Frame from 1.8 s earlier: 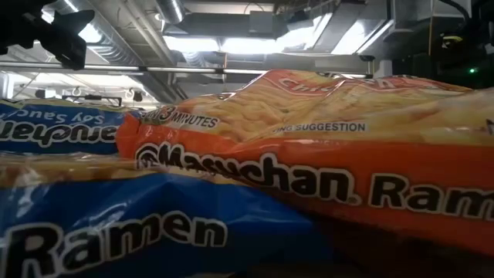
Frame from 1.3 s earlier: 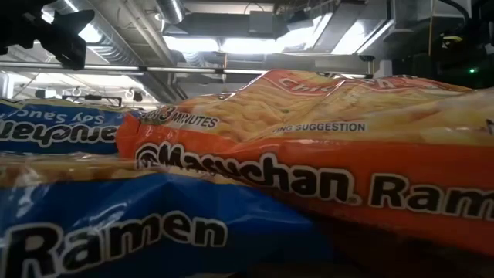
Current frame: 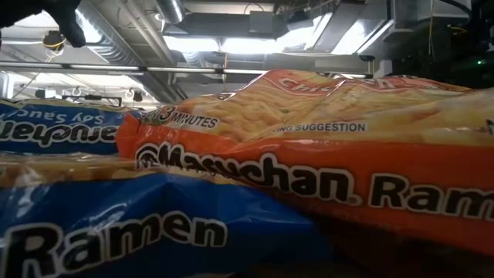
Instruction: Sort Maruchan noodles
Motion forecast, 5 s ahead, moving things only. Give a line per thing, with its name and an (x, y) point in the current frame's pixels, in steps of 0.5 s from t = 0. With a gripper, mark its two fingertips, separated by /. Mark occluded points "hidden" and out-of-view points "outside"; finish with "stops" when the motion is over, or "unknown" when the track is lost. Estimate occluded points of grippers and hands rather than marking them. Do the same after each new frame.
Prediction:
robot's left gripper: outside outside outside outside outside outside (222, 48)/(217, 33) (217, 108)/(193, 130) (210, 120)/(191, 150) (222, 122)/(207, 149) (223, 133)/(214, 150)
robot's right gripper: (380, 80)/(383, 91) (380, 79)/(383, 90) (382, 69)/(380, 84) (390, 28)/(382, 49) (401, 4)/(388, 27) (391, 63)/(383, 79) (392, 70)/(384, 86) stops

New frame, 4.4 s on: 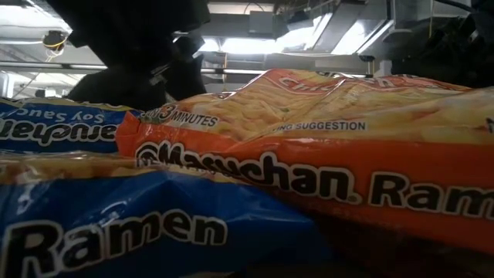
orange ramen packet: hidden hidden hidden hidden hidden (236, 76) (187, 84) (166, 100) hidden hidden hidden
robot's left gripper: (218, 123)/(201, 151) (223, 131)/(212, 151) (220, 143)/(219, 146) (244, 113)/(244, 113) (264, 55)/(264, 55) (228, 46)/(228, 46) (182, 54)/(182, 54) (166, 68)/(166, 68) (165, 96)/(165, 96) (170, 111)/(170, 111) (173, 126)/(174, 127)

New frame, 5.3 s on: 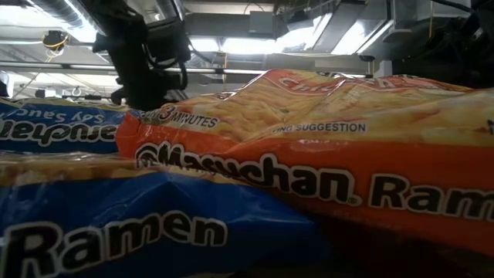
orange chicken ramen packet: (332, 147) (332, 147) (332, 147) (332, 147) (332, 147) (331, 148) (329, 161) (354, 129) (362, 75) (313, 39) (238, 46)
blue ramen packet: (135, 220) (135, 220) (135, 220) (135, 220) (135, 220) (133, 221) (122, 225) (115, 222) stops
robot's left gripper: (159, 135)/(164, 137) (172, 114)/(180, 114) (243, 10)/outside (271, 78)/(263, 31) (270, 111)/(270, 57) (266, 141)/(267, 82) (266, 128)/(268, 95) (295, 77)/(296, 77) outside outside (221, 15)/(221, 15)
robot's right gripper: (395, 69)/(386, 86) (395, 70)/(385, 87) (402, 86)/(389, 102) (399, 106)/(389, 119) stops

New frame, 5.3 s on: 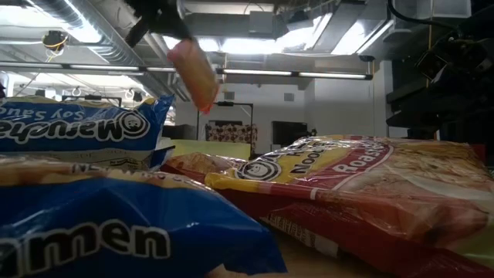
orange chicken ramen packet: (194, 75) (178, 96) (172, 123) (161, 136) (156, 144) hidden hidden hidden hidden hidden hidden
robot's left gripper: (192, 41)/(192, 41) (176, 64)/(176, 64) (168, 92)/(168, 92) (159, 112)/(159, 112) (141, 131)/(146, 128) (122, 128)/(130, 125) (158, 53)/(157, 41) (139, 2)/outside outside outside outside

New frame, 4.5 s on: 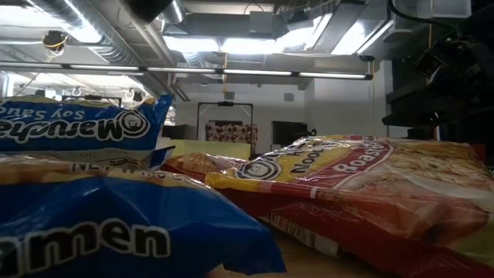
blue soy sauce ramen packet: (77, 134) (77, 134) (77, 134) (77, 134) (77, 134) (76, 128) (74, 136) (88, 149) (120, 113) (151, 76) (186, 73)
blue ramen packet: (112, 221) (112, 221) (112, 221) (112, 221) (112, 221) (106, 200) (90, 190) (82, 221) (83, 222) stops
robot's left gripper: outside outside outside outside outside outside outside outside (55, 28)/(55, 28) (105, 2)/(105, 2) (172, 36)/(172, 36)

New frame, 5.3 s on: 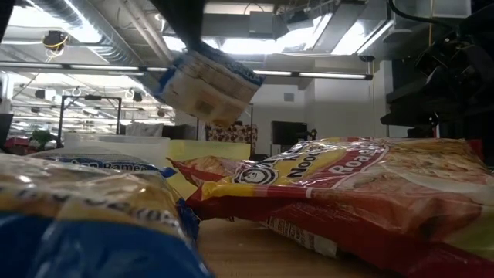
blue soy sauce ramen packet: (208, 85) (201, 106) (191, 122) (173, 134) (184, 137) (193, 139) stops
translucent white plastic bin: (117, 162) (117, 162) (117, 162) (106, 161) stops
robot's left gripper: (195, 55)/(195, 55) (200, 82)/(200, 82) (196, 91)/(196, 91) (178, 109)/(178, 109) (197, 111)/(203, 113) (212, 111)/(224, 111) (208, 67)/(217, 67) (199, 57)/(206, 57) (126, 91)/(133, 93) (117, 119)/(124, 121) (128, 119)/(134, 122)
robot's right gripper: (391, 109)/(384, 119) (393, 123)/(386, 131) (394, 131)/(387, 138) (394, 131)/(387, 138) (394, 131)/(387, 138) (394, 131)/(387, 138) (368, 72)/(365, 84) (296, 79)/(300, 83) (238, 114)/(245, 116) (233, 130)/(240, 130) (238, 143)/(244, 142)

